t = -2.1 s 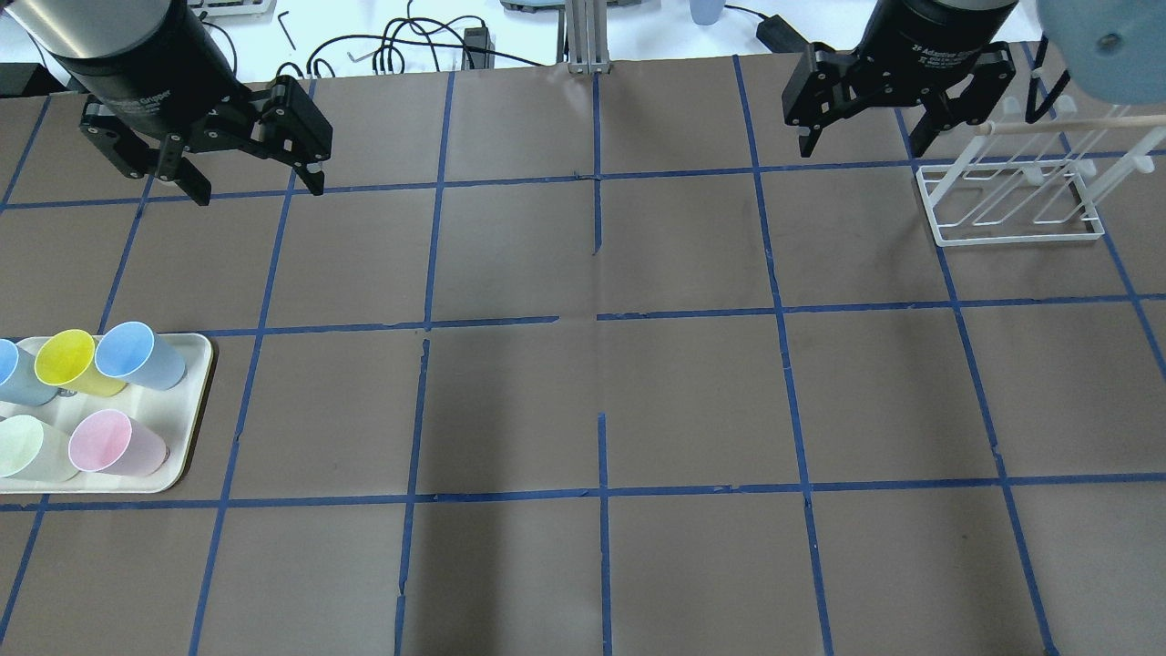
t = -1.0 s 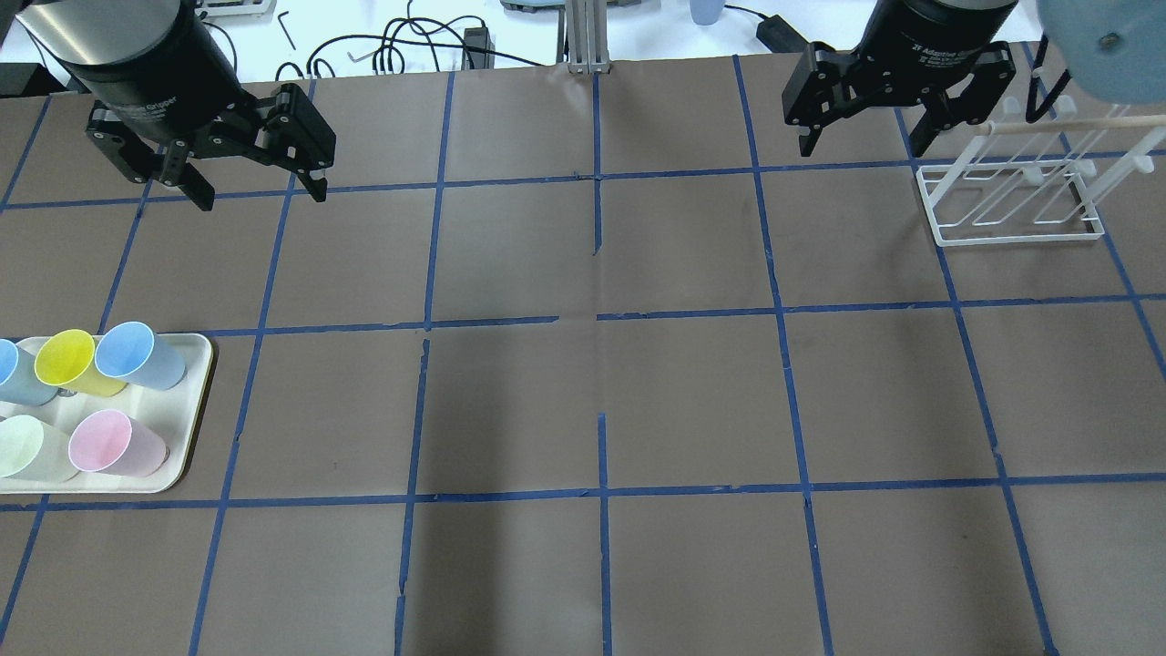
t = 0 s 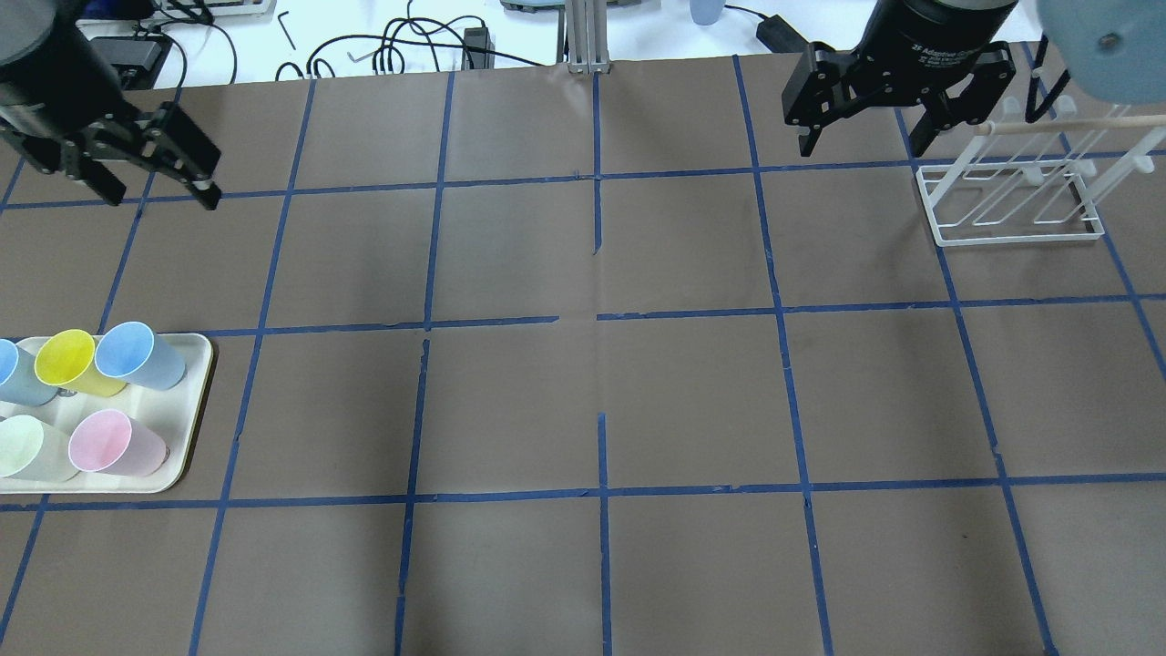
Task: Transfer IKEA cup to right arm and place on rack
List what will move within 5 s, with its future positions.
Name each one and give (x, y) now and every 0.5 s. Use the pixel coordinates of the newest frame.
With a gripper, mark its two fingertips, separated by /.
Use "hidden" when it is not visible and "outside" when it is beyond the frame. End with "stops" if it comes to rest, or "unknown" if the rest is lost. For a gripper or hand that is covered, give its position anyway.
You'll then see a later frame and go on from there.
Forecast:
light blue plastic cup: (140, 355) (140, 355) (140, 355) (140, 355) (140, 355) (140, 355) (140, 354) (143, 339) (151, 308) (206, 265) (347, 195)
robot's left gripper: (105, 202)/(191, 206) (52, 216)/(118, 231) (46, 259)/(99, 275) (56, 285)/(98, 312) (72, 305)/(114, 334) (92, 322)/(131, 348) (106, 332)/(127, 346) (117, 335)/(118, 335) (101, 305)/(102, 306) (175, 268)/(176, 268) (337, 196)/(337, 195)

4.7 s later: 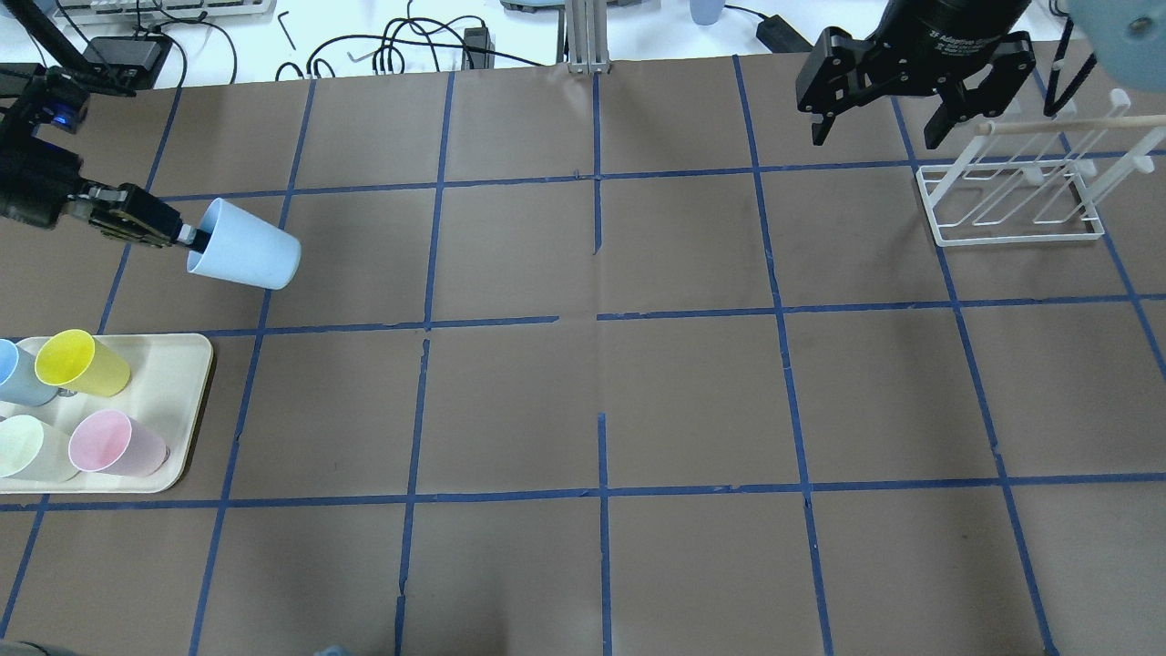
light blue plastic cup: (244, 246) (402, 168) (513, 113) (623, 70) (690, 48) (697, 55) stops
robot's left gripper: (219, 249)/(220, 248) (403, 172)/(403, 170) (537, 130)/(537, 129) (628, 93)/(628, 90) (672, 95)/(672, 93) (679, 102)/(679, 100) stops
robot's right gripper: (821, 137)/(923, 141) (816, 130)/(918, 148) (849, 108)/(930, 162) (897, 46)/(937, 146) outside/(884, 104) outside/(858, 116) outside/(845, 115) outside/(792, 99) outside/(758, 90) outside/(736, 101) outside/(742, 97)

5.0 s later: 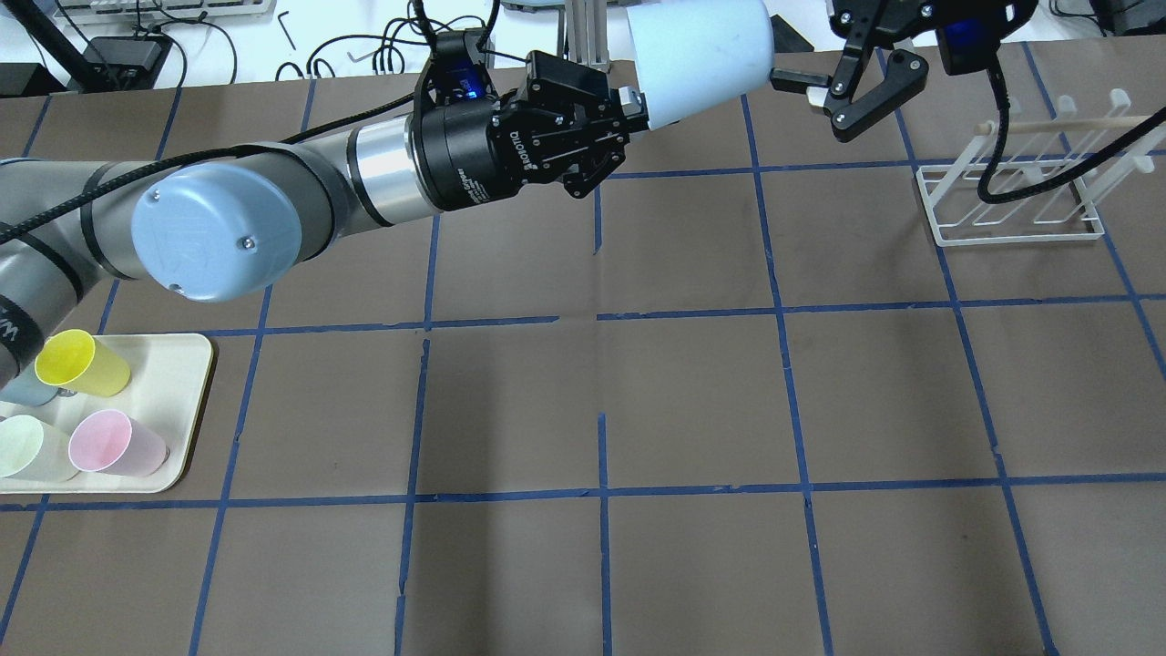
light blue plastic cup: (700, 56) (702, 59) (705, 62) (703, 64) (702, 60) (702, 59) (703, 58) (743, 73) (823, 111) (902, 149) (976, 182)
robot's left gripper: (681, 104)/(681, 102) (682, 104)/(681, 102) (681, 106)/(681, 104) (681, 109)/(681, 107) (681, 109)/(680, 107) (681, 109)/(681, 106) (679, 128)/(673, 81) (591, 140)/(584, 70) (470, 154)/(491, 102) (354, 189)/(410, 167) (279, 179)/(364, 184)
robot's right gripper: outside/(741, 97) outside/(749, 98) outside/(755, 107) outside/(758, 115) (723, 16)/(742, 100) (725, 15)/(744, 99) (725, 15)/(744, 99) (754, 11)/(773, 94) (834, 38)/(862, 111) (897, 114)/(951, 161) (954, 143)/(1021, 163)

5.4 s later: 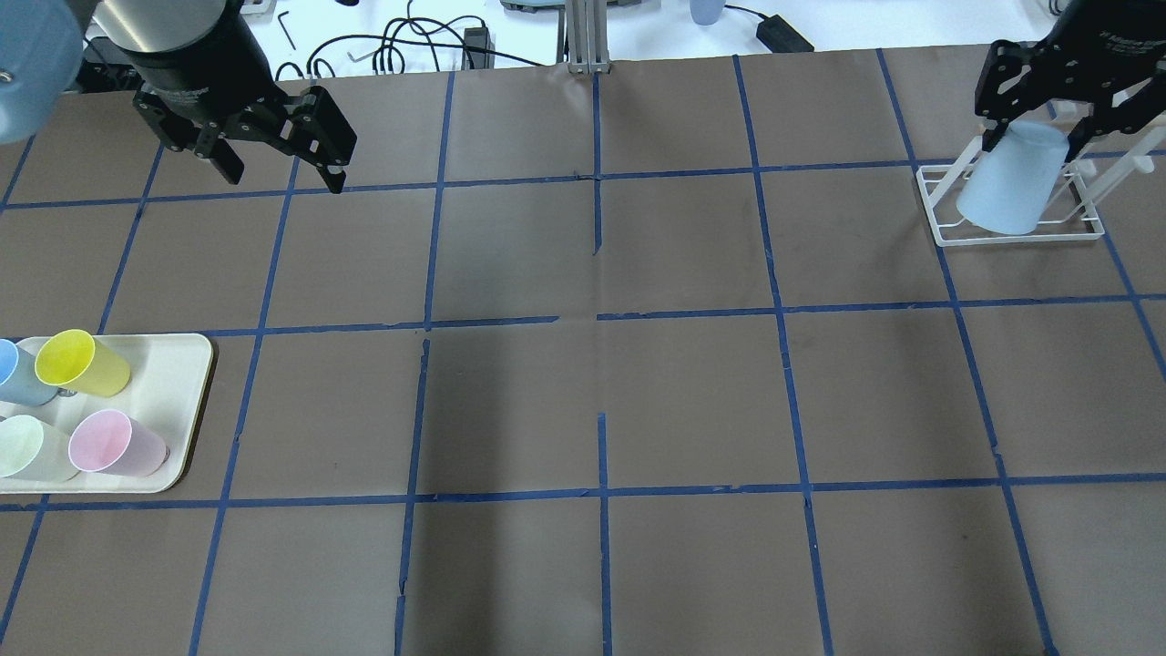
light blue plastic cup: (1013, 177) (1034, 164) (1065, 151) (1057, 149) (1044, 152) (1032, 157) (1017, 197) stops
robot's left gripper: (243, 177)/(337, 185) (220, 180)/(317, 188) (225, 193)/(323, 200) (226, 195)/(324, 201) (227, 195)/(324, 200) (226, 195)/(323, 200) (227, 194)/(324, 197) (235, 193)/(331, 189) (231, 186)/(327, 182) stops
robot's right gripper: (989, 143)/(1058, 154) (1028, 129)/(1093, 131) (1048, 122)/(1109, 122) (1036, 119)/(1095, 119) (1029, 123)/(1087, 123) (1018, 127)/(1073, 127) (1007, 126)/(1084, 128) (1021, 123)/(1105, 125) (1046, 134)/(1146, 137) (1050, 164)/(1158, 166) (901, 195)/(1004, 182)

